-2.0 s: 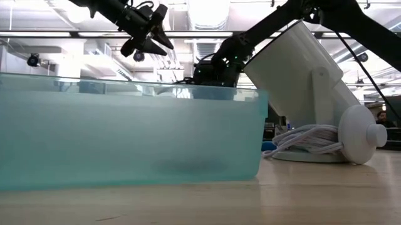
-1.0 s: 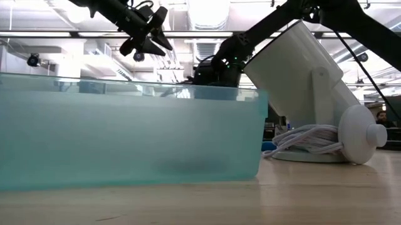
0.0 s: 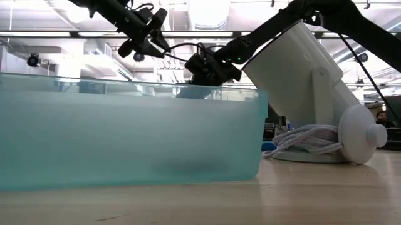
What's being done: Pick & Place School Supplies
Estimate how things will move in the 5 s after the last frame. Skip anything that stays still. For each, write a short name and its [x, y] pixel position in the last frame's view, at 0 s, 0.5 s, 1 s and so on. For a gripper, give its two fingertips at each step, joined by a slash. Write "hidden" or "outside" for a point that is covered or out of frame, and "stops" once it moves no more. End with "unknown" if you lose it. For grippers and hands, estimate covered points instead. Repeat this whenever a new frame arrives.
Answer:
robot's left gripper: [163, 56]/[170, 51] [158, 57]/[166, 52] [158, 58]/[166, 53] [158, 58]/[166, 53] [157, 58]/[165, 53] [157, 58]/[165, 53] [157, 60]/[164, 55] [157, 60]/[164, 55] [156, 61]/[163, 56] [171, 89]/[177, 83] [194, 122]/[201, 117]
robot's right gripper: [178, 94]/[177, 94] [189, 103]/[189, 103] [192, 106]/[192, 106] [187, 80]/[187, 80] [203, 108]/[203, 108] [205, 116]/[205, 116] [209, 142]/[209, 142] [220, 146]/[220, 146] [216, 136]/[216, 136] [216, 116]/[216, 116] [218, 115]/[218, 115]

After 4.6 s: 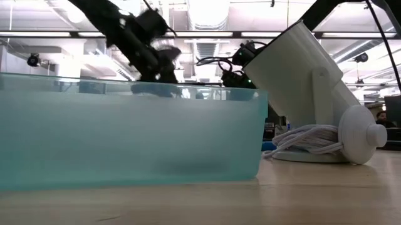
robot's left gripper: [175, 99]/[181, 93] [197, 128]/[204, 123] [193, 143]/[201, 139] [184, 142]/[191, 142] [186, 132]/[192, 135] [188, 108]/[196, 108] [190, 101]/[198, 101] [186, 103]/[194, 102] [172, 106]/[180, 107] [162, 109]/[170, 109] [167, 99]/[174, 98]
robot's right gripper: [217, 115]/[217, 115] [219, 115]/[219, 115] [220, 116]/[220, 116] [220, 116]/[220, 116] [220, 116]/[220, 116] [220, 126]/[220, 126] [219, 139]/[219, 139] [216, 142]/[216, 142] [217, 142]/[217, 142] [219, 143]/[219, 143] [210, 124]/[210, 124]

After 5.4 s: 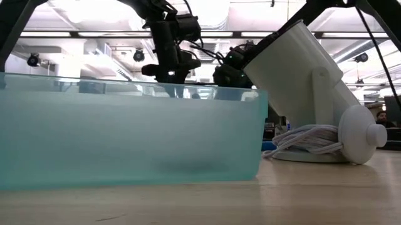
robot's left gripper: [174, 96]/[180, 95] [184, 105]/[191, 101] [192, 114]/[199, 105] [180, 123]/[187, 115] [179, 124]/[186, 116] [181, 132]/[188, 123] [185, 133]/[193, 125] [185, 138]/[193, 130] stops
robot's right gripper: [207, 109]/[207, 109] [219, 112]/[219, 112] [217, 119]/[217, 119] [217, 123]/[217, 123] [221, 141]/[221, 141] [216, 136]/[216, 136] [217, 141]/[217, 141] [217, 142]/[217, 142] [218, 143]/[218, 143] [219, 143]/[219, 143] [220, 145]/[220, 145]

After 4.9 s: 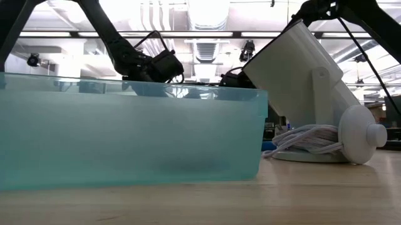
robot's left gripper: [188, 140]/[196, 132] [188, 138]/[196, 131] [188, 138]/[196, 130] [188, 138]/[196, 130] [190, 138]/[198, 130] [205, 147]/[213, 139] [205, 147]/[213, 139] [205, 147]/[212, 140] [207, 144]/[210, 142] [208, 143]/[211, 141] [211, 130]/[213, 128]
robot's right gripper: [220, 144]/[220, 144] [222, 146]/[222, 146] [222, 146]/[222, 146] [222, 146]/[222, 146] [222, 146]/[222, 146] [222, 146]/[222, 146] [222, 146]/[222, 146] [222, 146]/[222, 146] [222, 146]/[222, 146] [227, 128]/[227, 128] [230, 99]/[230, 99]

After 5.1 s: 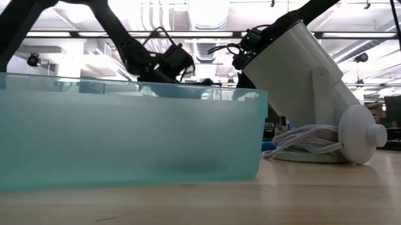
small tan object: hidden [195, 80] [136, 78] [77, 77] hidden hidden hidden hidden hidden hidden hidden
robot's left gripper: [212, 123]/[214, 120] [191, 75]/[193, 73] [124, 61]/[126, 60] [71, 73]/[74, 73] [58, 108]/[61, 108] [57, 115]/[62, 116] [55, 106]/[65, 110] [61, 98]/[70, 102] [83, 93]/[94, 94] [164, 57]/[171, 52] [174, 28]/[179, 23]
robot's right gripper: [232, 98]/[232, 98] [238, 101]/[238, 101] [238, 101]/[238, 101] [238, 101]/[238, 101] [238, 107]/[238, 107] [238, 114]/[238, 114] [238, 114]/[238, 114] [238, 114]/[238, 114] [238, 114]/[238, 114] [238, 111]/[238, 111] [232, 101]/[232, 101]

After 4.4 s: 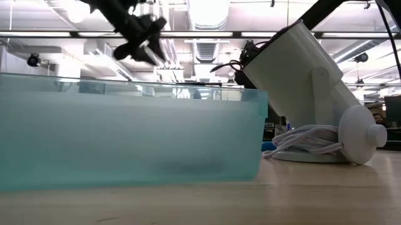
robot's left gripper: [158, 65]/[165, 60] [175, 33]/[179, 28] [170, 13]/[172, 10] [150, 18]/[149, 15] [139, 25]/[138, 23] [142, 36]/[143, 33] [141, 39]/[141, 35] [141, 43]/[141, 39] stops
robot's right gripper: [237, 112]/[237, 112] [233, 105]/[233, 105] [237, 88]/[237, 88] [243, 73]/[243, 73] [244, 71]/[244, 71] [256, 77]/[256, 77] [256, 77]/[256, 77] [257, 73]/[257, 73] [257, 72]/[257, 72] [270, 58]/[270, 58] [282, 66]/[282, 67]

